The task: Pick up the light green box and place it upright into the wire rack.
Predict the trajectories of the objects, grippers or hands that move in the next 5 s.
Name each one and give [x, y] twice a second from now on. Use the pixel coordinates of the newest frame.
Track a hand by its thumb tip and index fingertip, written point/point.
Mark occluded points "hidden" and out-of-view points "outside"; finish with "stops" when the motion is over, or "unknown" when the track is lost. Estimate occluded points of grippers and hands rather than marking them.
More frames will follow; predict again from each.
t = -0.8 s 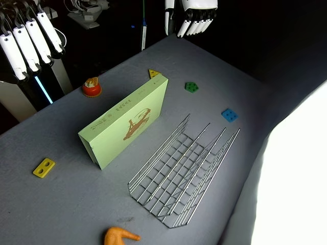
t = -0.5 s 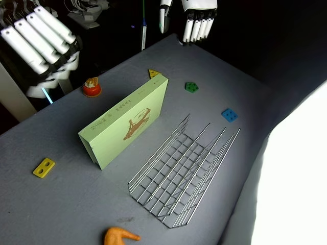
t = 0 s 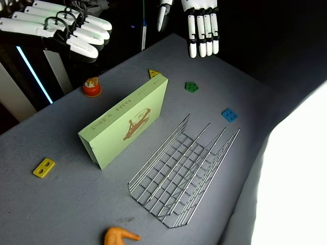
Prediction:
light green box: [125, 120] [125, 120] [125, 120] [125, 120] [125, 120] [125, 120] [120, 118] [126, 115] [141, 104] [152, 107] [162, 119]
left white robot hand: [82, 34]/[111, 27] [112, 61]/[135, 68] [128, 83]/[155, 98] [123, 94]/[166, 109] [119, 98]/[165, 114] [117, 102]/[152, 119] [118, 105]/[138, 115] [124, 97]/[149, 109] [139, 77]/[169, 89] [152, 80]/[182, 91] [164, 97]/[192, 107]

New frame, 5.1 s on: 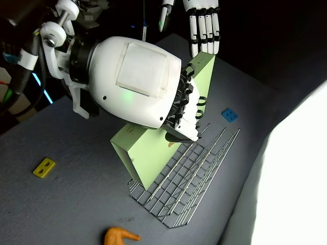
light green box: [163, 122] [166, 130] [169, 135] [169, 142] [168, 147] [168, 150] [171, 151] stops
left white robot hand: [166, 101]/[194, 111] [169, 110]/[195, 120] [173, 118]/[196, 127] [173, 128]/[194, 137] [171, 133]/[192, 143] [169, 137]/[192, 147] [168, 136]/[198, 148] [167, 133]/[204, 146] [165, 120]/[208, 134] [130, 107]/[184, 123] [92, 108]/[151, 127]

